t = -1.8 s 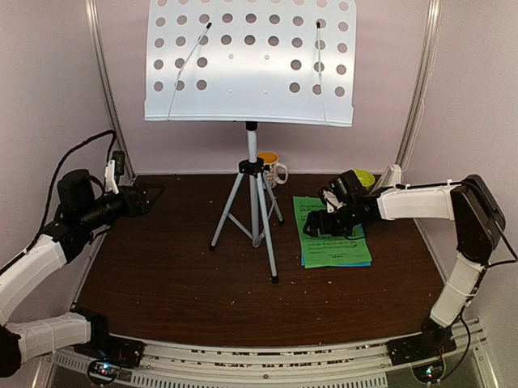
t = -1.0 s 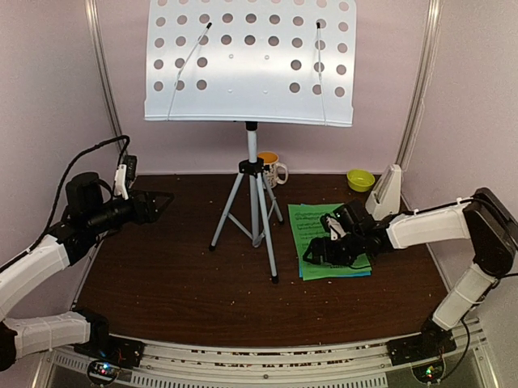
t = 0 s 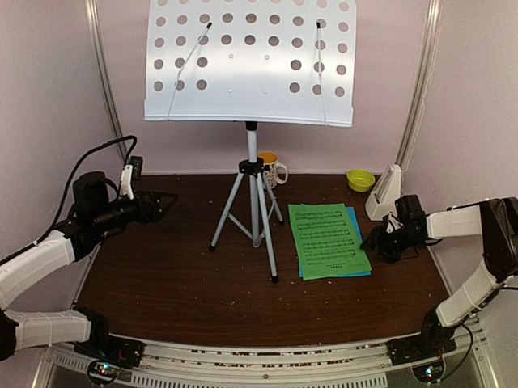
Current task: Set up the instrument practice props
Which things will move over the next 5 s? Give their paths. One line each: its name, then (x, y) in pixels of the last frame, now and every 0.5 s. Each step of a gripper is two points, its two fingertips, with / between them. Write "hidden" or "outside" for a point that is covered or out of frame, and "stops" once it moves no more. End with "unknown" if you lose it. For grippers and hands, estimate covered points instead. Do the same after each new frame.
green sheet music: (328, 241) (323, 239) (322, 239) (321, 239) (319, 238) (316, 236) (312, 234) (311, 232) (311, 231) (323, 229) (344, 232)
robot's left gripper: (162, 195)/(177, 197) (162, 192)/(177, 194) (163, 192)/(179, 194) (164, 192)/(179, 194) (164, 191)/(179, 193) (164, 191)/(179, 193) (164, 191)/(179, 193) (164, 190)/(179, 192) (164, 190)/(179, 192) (161, 186)/(176, 190) (180, 183)/(194, 204)
robot's right gripper: (361, 246)/(374, 255) (354, 253)/(361, 260) (354, 259)/(358, 263) (356, 261)/(362, 265) (355, 260)/(356, 260) (349, 256)/(351, 258) (342, 259)/(345, 262) (338, 252)/(340, 256) (332, 242)/(337, 252) (342, 240)/(342, 240) (359, 216)/(359, 216)

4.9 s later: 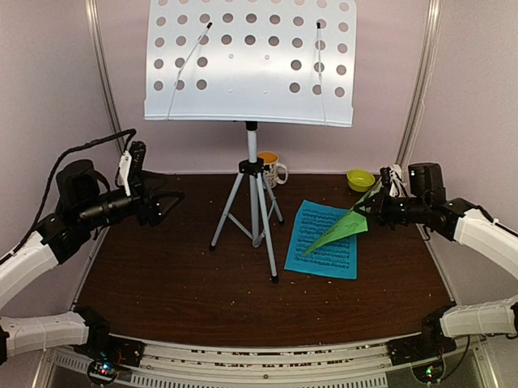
green sheet music: (343, 226) (339, 245) (327, 248) (318, 247) (304, 245) (270, 223) (236, 205) (216, 193) (212, 188) (212, 189) (237, 160)
robot's left gripper: (170, 179)/(184, 195) (231, 216)/(244, 252) (290, 230)/(303, 274) (307, 234)/(317, 273) (302, 233)/(303, 234) (231, 211)/(232, 212) (202, 191)/(202, 190) (169, 174)/(169, 173) (174, 171)/(174, 171) (172, 170)/(174, 164) (134, 169)/(154, 143)
robot's right gripper: (355, 209)/(355, 209) (358, 221)/(359, 222) (346, 227)/(346, 227) (340, 217)/(340, 217) (328, 214)/(330, 222) (321, 194)/(334, 207) (289, 236)/(318, 209) (240, 274)/(273, 224) (209, 256)/(238, 214) (229, 224)/(230, 224) (282, 158)/(282, 157)

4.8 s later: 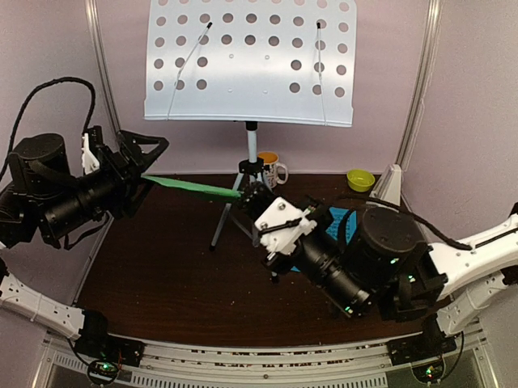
green sheet music: (212, 191) (276, 113) (286, 69) (270, 50) (276, 29) (271, 33) (268, 34) (261, 38) (247, 44) (225, 47) (209, 45)
robot's left gripper: (152, 179)/(165, 141) (117, 149)/(146, 143) (120, 87)/(149, 94) (135, 64)/(157, 69) (173, 57)/(191, 63) (186, 59)/(198, 64) (188, 61)/(189, 61) (182, 57)/(183, 57) stops
robot's right gripper: (253, 198)/(253, 198) (323, 93)/(324, 93) (337, 34)/(338, 34) (335, 23)/(336, 23) (334, 9)/(335, 9) (334, 10)/(335, 10) (333, 12)/(334, 12) (335, 11)/(336, 11) (303, 11)/(303, 11) (265, 20)/(266, 20) (251, 15)/(251, 15)

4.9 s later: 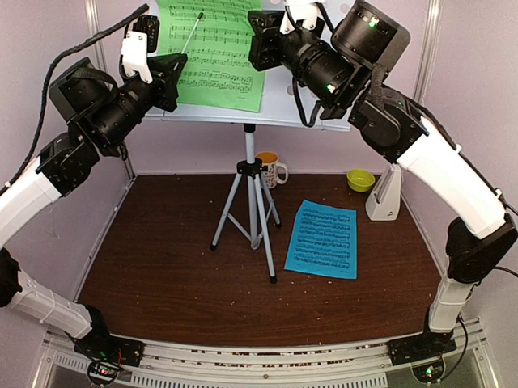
green sheet music: (210, 44) (202, 51) (198, 53) stops
blue sheet music: (324, 240) (324, 240) (324, 240) (324, 240) (324, 240) (324, 240) (324, 240) (324, 240) (324, 240) (325, 243) (324, 254)
robot's left gripper: (184, 57)/(185, 57) (182, 57)/(183, 57) (182, 57)/(183, 57) (168, 48)/(183, 52) (149, 43)/(175, 48) (146, 83)/(168, 101) (179, 155)/(197, 178) (200, 175)/(217, 196) (210, 189)/(226, 210) (215, 200)/(231, 220) (229, 215)/(245, 236)
robot's right gripper: (253, 14)/(254, 14) (244, 19)/(251, 17) (236, 17)/(266, 13) (229, 19)/(273, 14) (232, 18)/(282, 11) (294, 62)/(332, 49) (346, 183)/(375, 168) (327, 214)/(357, 211) (316, 229)/(342, 232) (320, 248)/(345, 256) (312, 269)/(333, 282)

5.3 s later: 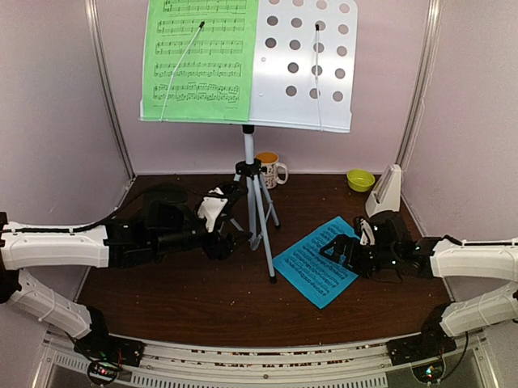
robot's left gripper: (236, 215)/(252, 236) (262, 243)/(275, 266) (274, 260)/(284, 287) (288, 295)/(289, 321) (302, 298)/(299, 322) (301, 300)/(295, 322) (305, 296)/(300, 316) (310, 289)/(306, 304) (298, 278)/(295, 290) (296, 287)/(295, 287) (297, 257)/(297, 258)
robot's right gripper: (321, 252)/(343, 265) (330, 271)/(353, 282) (315, 281)/(336, 292) (319, 254)/(340, 265) (313, 252)/(336, 260) (310, 258)/(333, 266) (308, 261)/(331, 268) (303, 258)/(324, 266) (303, 258)/(324, 266) (305, 260)/(326, 267) (342, 216)/(360, 212)

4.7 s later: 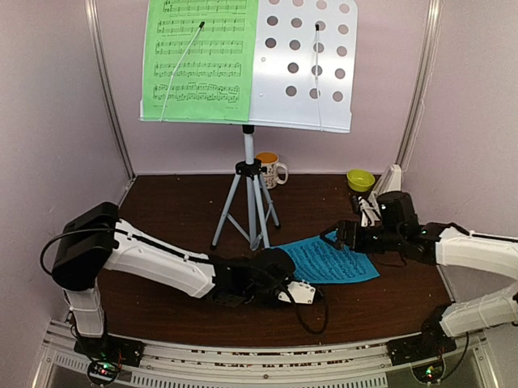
blue sheet music: (322, 260) (322, 275) (289, 287) (247, 297) (214, 311) (201, 306) (218, 293) (243, 268) (269, 256) (289, 244) (290, 245)
robot's left gripper: (294, 279)/(294, 279) (285, 256)/(285, 257) (266, 249)/(266, 250) (222, 231)/(222, 232) (191, 256)/(191, 257) (173, 244)/(173, 245) (175, 233)/(175, 234) (182, 189)/(195, 249) (187, 197)/(198, 237) (216, 208)/(225, 241) (234, 214)/(241, 253)
robot's right gripper: (321, 236)/(341, 240) (346, 219)/(363, 209) (326, 237)/(335, 226) (313, 250)/(309, 233) (294, 265)/(275, 237) (258, 253)/(246, 231) (258, 234)/(258, 233) (291, 213)/(291, 213) (304, 225)/(304, 225) (319, 230)/(319, 230) (329, 233)/(328, 232)

